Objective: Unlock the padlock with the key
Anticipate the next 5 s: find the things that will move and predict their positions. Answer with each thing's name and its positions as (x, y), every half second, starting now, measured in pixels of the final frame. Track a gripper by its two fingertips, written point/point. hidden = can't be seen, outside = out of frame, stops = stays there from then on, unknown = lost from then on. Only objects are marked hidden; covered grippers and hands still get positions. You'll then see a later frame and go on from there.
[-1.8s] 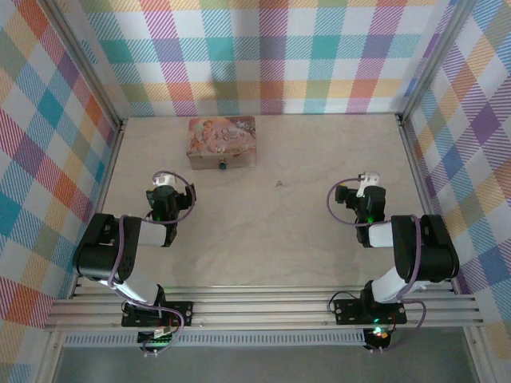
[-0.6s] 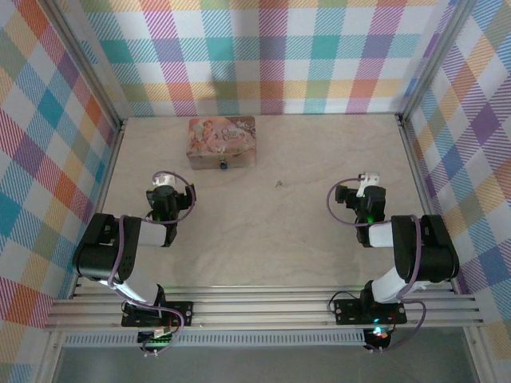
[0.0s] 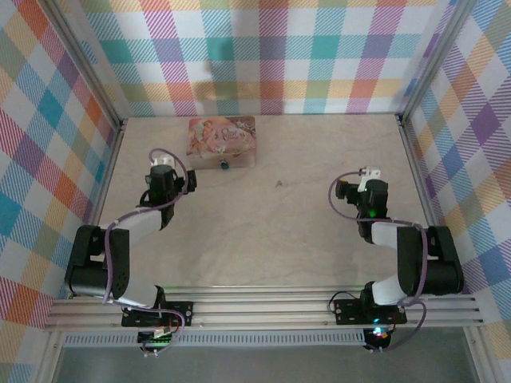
pink decorated box: (222, 143) (222, 143) (223, 147) (220, 152) (218, 152) (215, 153) (214, 155) (212, 155) (218, 166) (224, 178) (228, 183)
small blue padlock: (223, 164) (223, 164) (228, 168) (228, 172) (224, 174) (222, 175) (221, 176) (221, 175) (225, 188) (230, 201) (233, 206)
robot's left gripper: (159, 175)/(187, 172) (178, 151)/(199, 145) (195, 166)/(207, 158) (186, 193)/(200, 183) (182, 171)/(193, 160) (185, 175)/(195, 165) (182, 182)/(193, 172) (182, 173)/(192, 163) (188, 178)/(196, 169) (191, 200)/(202, 192) (186, 196)/(199, 188)
robot's right gripper: (343, 180)/(371, 182) (334, 157)/(358, 167) (296, 151)/(315, 161) (250, 144)/(268, 151) (240, 158)/(252, 161) (233, 180)/(243, 180) (245, 151)/(261, 152) (241, 144)/(250, 145) (250, 167)/(257, 168) (253, 179)/(266, 180) (278, 166)/(287, 167)

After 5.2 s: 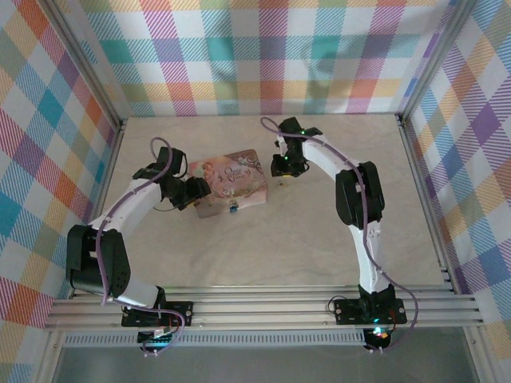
small silver keys: (279, 184) (282, 184) (285, 181) (285, 178) (283, 173) (281, 168) (281, 168) (280, 168) (273, 165) (275, 165) (277, 167)
robot's left gripper: (194, 201)/(207, 194) (194, 202)/(208, 194) (196, 200)/(209, 193) (218, 179)/(233, 177) (252, 169)/(266, 172) (270, 168)/(279, 173) (282, 167)/(283, 168) (280, 168)/(281, 168) (272, 163)/(272, 163) stops
robot's right gripper: (275, 175)/(283, 175) (277, 181)/(283, 180) (286, 182)/(286, 182) (285, 167)/(285, 167) (278, 161)/(279, 161) (283, 167)/(283, 167) (284, 163)/(284, 163) (284, 162)/(289, 165) (296, 176)/(304, 178) (282, 173)/(289, 169) (274, 171)/(282, 164)

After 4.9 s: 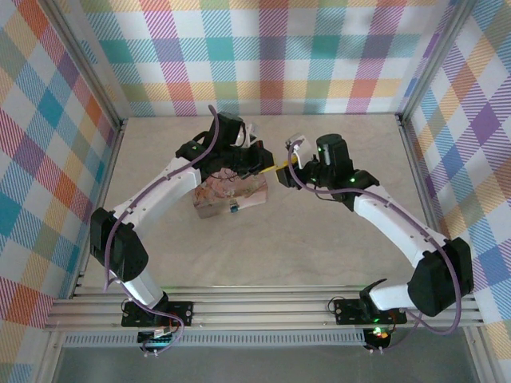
small silver keys: (276, 168) (278, 167) (278, 170) (275, 174) (267, 173) (270, 170) hidden hidden hidden hidden (269, 162)
robot's left gripper: (275, 165)/(275, 165) (277, 163)/(277, 163) (277, 167)/(277, 167) (273, 171)/(277, 169) (263, 161)/(269, 162) (264, 161)/(268, 173) (276, 166)/(276, 180) (276, 172)/(274, 187) (275, 180)/(275, 183) (271, 182)/(271, 182) (265, 162)/(265, 162)
robot's right gripper: (276, 171)/(283, 165) (271, 170)/(274, 166) (274, 172)/(275, 172) (274, 178)/(274, 178) (270, 180)/(271, 179) (272, 179)/(272, 178) (273, 183)/(273, 182) (275, 187)/(275, 186) (275, 193)/(275, 192) (283, 185)/(293, 173) (280, 151)/(287, 149)

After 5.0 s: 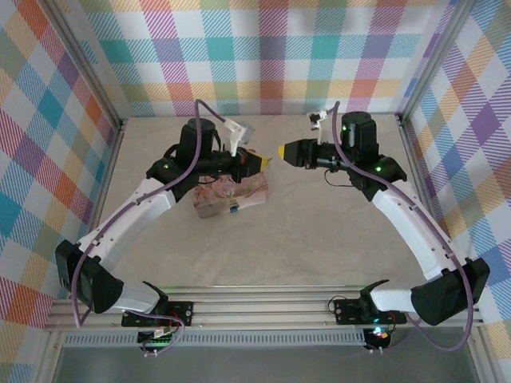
robot's left gripper: (265, 161)/(265, 161) (265, 157)/(265, 157) (264, 156)/(264, 156) (245, 152)/(254, 152) (259, 157)/(263, 156) (267, 157)/(267, 157) stops
robot's right gripper: (279, 150)/(286, 149) (268, 147)/(272, 149) (267, 152)/(267, 152) (266, 153)/(266, 153) (266, 152)/(266, 152) (269, 151)/(269, 151) (273, 148)/(275, 150) (275, 144)/(277, 147) (273, 148)/(274, 151) stops

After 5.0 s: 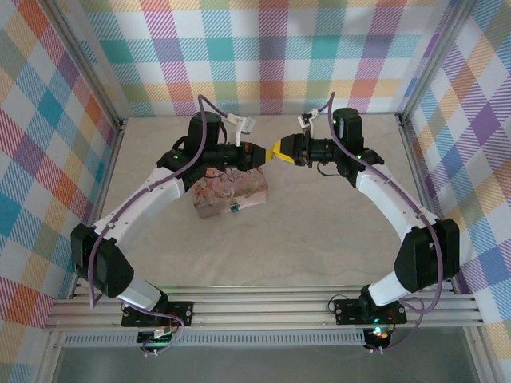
robot's right gripper: (273, 149)/(275, 151) (274, 151)/(274, 151) (277, 152)/(278, 152) (278, 153)/(278, 153) (278, 154)/(278, 154) (278, 155)/(278, 155) (278, 155)/(278, 155) (278, 155)/(278, 155) (278, 155)/(279, 156) (280, 163)/(284, 166) (278, 156)/(283, 160)

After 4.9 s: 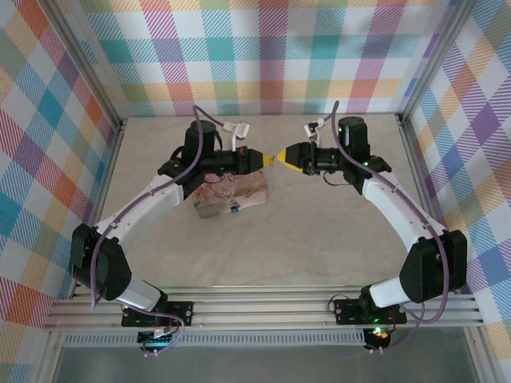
small silver keys: (272, 161) (274, 163) (272, 163) (274, 163) (274, 163) (273, 160) (274, 161) (274, 163) (276, 166) (272, 169) (233, 175)
robot's left gripper: (269, 161)/(269, 161) (271, 161)/(271, 161) (271, 158)/(271, 158) (272, 159)/(272, 159) (274, 158)/(274, 158) (267, 158)/(271, 158) (267, 158)/(269, 158) (272, 161)/(275, 161) (275, 164)/(275, 164) (273, 167)/(273, 167) (235, 170)/(235, 170)
robot's right gripper: (279, 157)/(284, 161) (274, 159)/(279, 163) (279, 171)/(285, 175) (278, 154)/(282, 160) (278, 154)/(278, 155) (277, 152)/(277, 152) (277, 152)/(277, 152) (277, 154)/(277, 154) (277, 155)/(277, 154) (277, 157)/(277, 157) (274, 153)/(280, 155)

